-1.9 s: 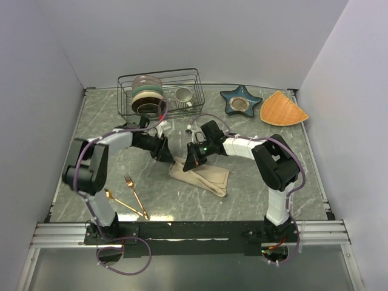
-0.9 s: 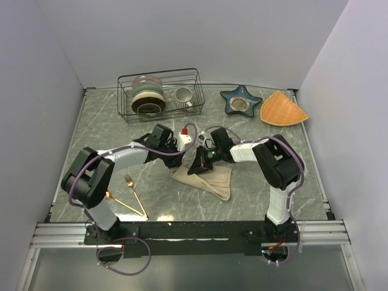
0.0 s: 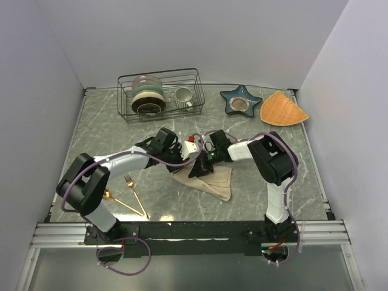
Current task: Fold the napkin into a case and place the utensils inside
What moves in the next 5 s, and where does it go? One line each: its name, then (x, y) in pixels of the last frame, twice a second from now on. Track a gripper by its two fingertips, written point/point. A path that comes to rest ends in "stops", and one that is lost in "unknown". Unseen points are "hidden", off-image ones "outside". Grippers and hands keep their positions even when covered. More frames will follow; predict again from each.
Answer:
robot's left gripper: (183, 165)/(183, 167) (181, 166)/(182, 169) (182, 168)/(182, 168) (181, 167)/(181, 167) (182, 165)/(182, 165) (182, 165)/(182, 165) (182, 165)/(182, 165) (183, 165)/(183, 165) (182, 169)/(182, 169) (181, 156)/(183, 163) (181, 155)/(184, 163)
robot's right gripper: (189, 176)/(189, 176) (190, 176)/(190, 176) (190, 175)/(190, 175) (191, 175)/(191, 175) (191, 175)/(191, 175) (189, 167)/(189, 167) (189, 169)/(189, 169) (189, 167)/(189, 167) (191, 163)/(191, 163) stops

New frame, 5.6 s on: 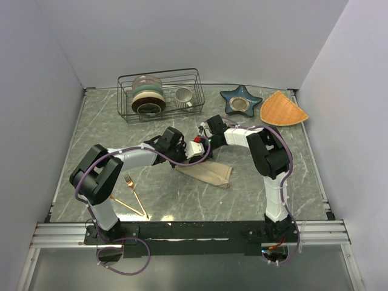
robot's left gripper: (183, 160)/(184, 161) (181, 165)/(181, 165) (181, 165)/(181, 165) (180, 163)/(181, 166) (181, 163)/(181, 166) (177, 157)/(180, 164) (179, 153)/(182, 162) (181, 154)/(184, 162) (183, 157)/(184, 159) (183, 157)/(183, 157) (183, 154)/(184, 160)

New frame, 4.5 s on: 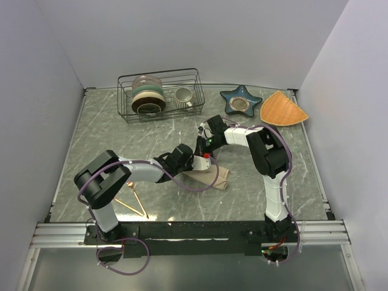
beige cloth napkin: (202, 174) (202, 174) (202, 174) (202, 174) (202, 174) (204, 171) (205, 169) (195, 179) stops
robot's left gripper: (183, 158)/(183, 158) (182, 153)/(184, 159) (179, 154)/(179, 157) (182, 158)/(182, 158) (181, 161)/(181, 161) (182, 160)/(182, 160) (183, 160)/(183, 160) (172, 169)/(172, 169) (173, 168)/(173, 168) (173, 173)/(173, 173) (176, 171)/(176, 171)
robot's right gripper: (191, 164)/(191, 164) (191, 164)/(191, 164) (191, 164)/(191, 164) (191, 164)/(191, 164) (191, 164)/(191, 164) (193, 161)/(193, 161) (193, 161)/(193, 161) (181, 171)/(181, 171) (180, 172)/(180, 172) (180, 171)/(180, 171) (184, 168)/(184, 168)

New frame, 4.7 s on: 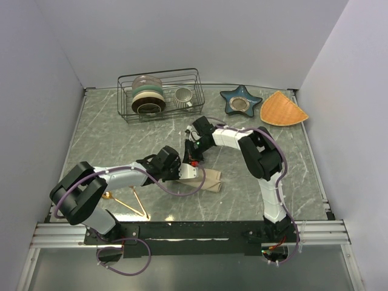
robot's right gripper: (182, 168)/(182, 168) (184, 169)/(184, 169) (183, 168)/(183, 168) (189, 163)/(194, 164) (202, 174)/(209, 174) (202, 178)/(208, 178) (203, 174)/(210, 174) (202, 178)/(207, 177) (205, 174)/(205, 174) (207, 170)/(207, 170) (207, 172)/(207, 172)

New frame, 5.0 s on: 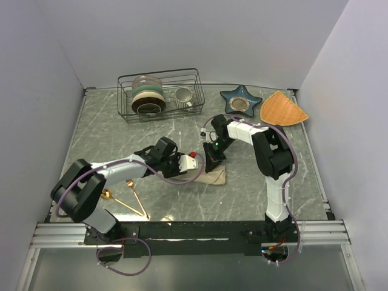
robot's left gripper: (178, 167)/(179, 174) (187, 162)/(190, 171) (199, 172)/(199, 172) (195, 170)/(195, 170) (195, 170)/(195, 170) (194, 170)/(194, 170) (194, 170)/(194, 170) (194, 157)/(196, 158) (197, 176)/(197, 176) stops
robot's right gripper: (207, 172)/(207, 172) (207, 172)/(207, 172) (207, 172)/(207, 172) (206, 171)/(208, 171) (211, 167)/(220, 166) (218, 173)/(218, 173) (217, 169)/(217, 169) (217, 172)/(217, 172) (217, 172)/(217, 172) (213, 158)/(219, 158) (206, 173)/(209, 174)

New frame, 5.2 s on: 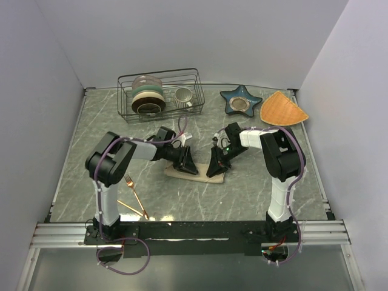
robot's left gripper: (196, 173)/(198, 172) (179, 153)/(180, 153) (178, 167)/(179, 166) (176, 151)/(181, 155) (172, 162)/(175, 165) (175, 163)/(175, 163) (176, 169)/(176, 169) (173, 166)/(176, 172) (168, 152)/(172, 159) (174, 153)/(175, 159) (177, 158)/(178, 165)

